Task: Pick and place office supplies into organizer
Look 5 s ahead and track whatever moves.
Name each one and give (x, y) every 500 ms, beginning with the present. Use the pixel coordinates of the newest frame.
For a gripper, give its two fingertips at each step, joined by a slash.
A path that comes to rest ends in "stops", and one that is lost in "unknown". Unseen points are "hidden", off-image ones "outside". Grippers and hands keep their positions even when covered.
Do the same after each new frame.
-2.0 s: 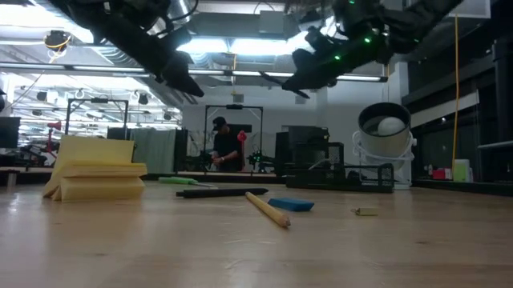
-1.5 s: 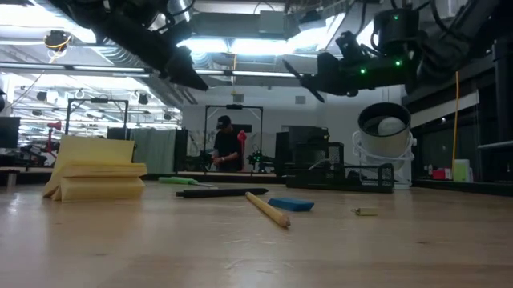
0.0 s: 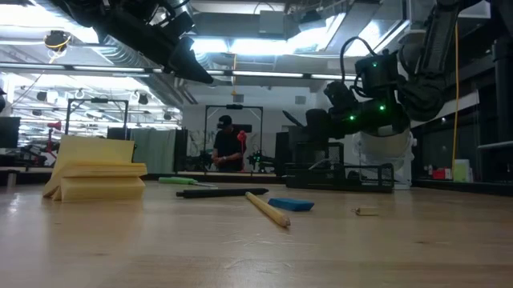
black pen: (304, 129) (308, 141) (316, 163) stops
robot's left gripper: (211, 81)/(212, 81) (211, 81)/(212, 81) (211, 81)/(212, 81) (211, 81)/(212, 81) (210, 84)/(210, 84) (196, 101)/(197, 101) (183, 121)/(187, 121) (175, 143)/(180, 144) (163, 161)/(169, 162) (163, 174)/(168, 176) (159, 178)/(164, 180)
robot's right gripper: (302, 132)/(304, 131) (303, 136)/(306, 135) (302, 134)/(306, 134) (285, 111)/(289, 111) (283, 92)/(284, 92) (283, 96)/(283, 96) (283, 101)/(284, 101) (285, 107)/(285, 106) stops

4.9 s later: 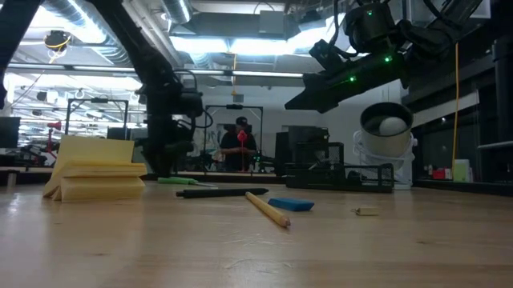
green-handled scissors: (184, 182) (183, 181) (185, 180) (191, 181) (192, 182) (192, 182) (191, 182) (190, 182) (188, 182) (192, 174) (202, 157)
robot's left gripper: (160, 178)/(166, 180) (161, 179)/(163, 179) (172, 177)/(172, 177) (186, 166)/(186, 166) (172, 169)/(175, 170) (175, 167)/(180, 168) (172, 178)/(177, 179) (162, 182)/(168, 182) (159, 187)/(163, 187) (164, 181)/(165, 181) (177, 151)/(178, 151)

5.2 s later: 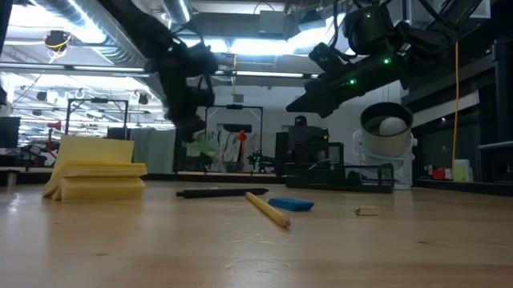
green-handled scissors: (206, 150) (241, 121) (261, 98) (276, 88) (280, 87) (281, 88) (282, 89) (290, 87) (305, 83) (315, 96) (323, 109)
robot's left gripper: (191, 140)/(191, 141) (226, 105)/(227, 106) (249, 78)/(249, 79) (262, 65)/(262, 66) (266, 63)/(267, 64) (267, 60)/(267, 62) (264, 51)/(265, 58) (249, 53)/(250, 56) (249, 59)/(249, 59) (246, 70)/(246, 70) (245, 70)/(245, 70)
robot's right gripper: (286, 109)/(286, 108) (278, 90)/(281, 90) (276, 48)/(280, 55) (279, 55)/(284, 60) (279, 56)/(283, 61) (281, 60)/(282, 61) (281, 60)/(282, 61) (287, 66)/(288, 67) (309, 63)/(310, 63) (314, 71)/(315, 71) (327, 88)/(329, 89)

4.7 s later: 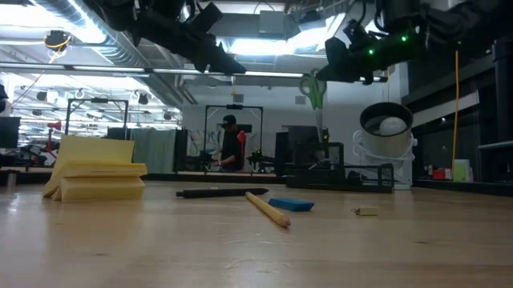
green-handled scissors: (315, 102) (328, 114) (324, 130) (318, 137) (312, 143) stops
robot's left gripper: (245, 71)/(245, 71) (245, 70)/(245, 70) (246, 67)/(246, 67) (246, 67)/(246, 67) (246, 67)/(246, 67) (246, 68)/(246, 68) (236, 89)/(236, 89) (216, 98)/(216, 98) (201, 75)/(201, 75) (167, 91)/(167, 91) (117, 106)/(117, 106)
robot's right gripper: (317, 77)/(319, 78) (330, 90)/(332, 91) (324, 104)/(326, 105) (321, 104)/(323, 104) (319, 105)/(325, 107) (317, 95)/(322, 98) (307, 87)/(307, 88) (305, 93)/(305, 93) (305, 99)/(305, 99) (300, 71)/(300, 71) (306, 46)/(306, 47)

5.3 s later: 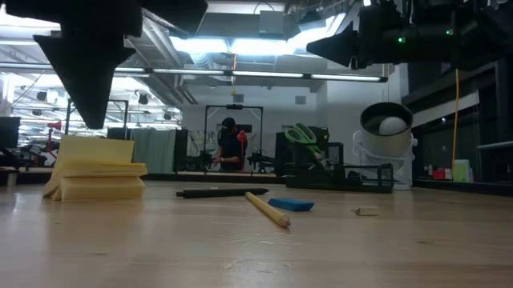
robot's left gripper: (96, 128)/(96, 128) (101, 125)/(102, 131) (102, 132)/(108, 142) (85, 148)/(89, 161) (85, 158)/(86, 172) (83, 167)/(82, 184) (82, 165)/(81, 182) (81, 162)/(80, 177) (80, 168)/(80, 170) (82, 165)/(81, 175) (85, 164)/(84, 178)

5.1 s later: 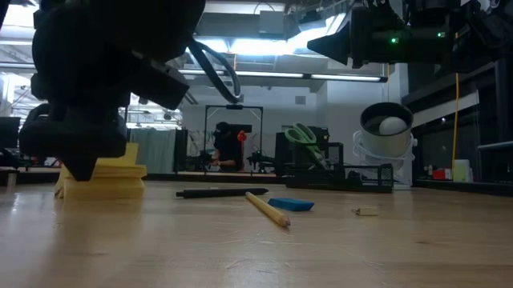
yellow sticky note pad: (101, 171) (104, 172) (106, 172) (111, 166) (146, 138) (194, 92) (227, 76) (238, 76) (254, 85) (259, 87) (261, 87)
robot's left gripper: (86, 165)/(84, 178) (84, 169)/(81, 183) (86, 172)/(86, 173) (83, 156)/(83, 156) (112, 126)/(112, 127) (170, 76)/(170, 76) (205, 64)/(205, 64) (218, 67)/(218, 67) (232, 76)/(232, 76) (241, 74)/(241, 74) (244, 74)/(244, 74)
robot's right gripper: (307, 44)/(308, 45) (307, 44)/(308, 45) (307, 44)/(308, 45) (307, 44)/(308, 45) (307, 44)/(308, 45) (302, 36)/(302, 36) (296, 43)/(296, 43) (301, 35)/(298, 35) (287, 51)/(285, 46) (285, 59)/(283, 55) (277, 87)/(276, 81)

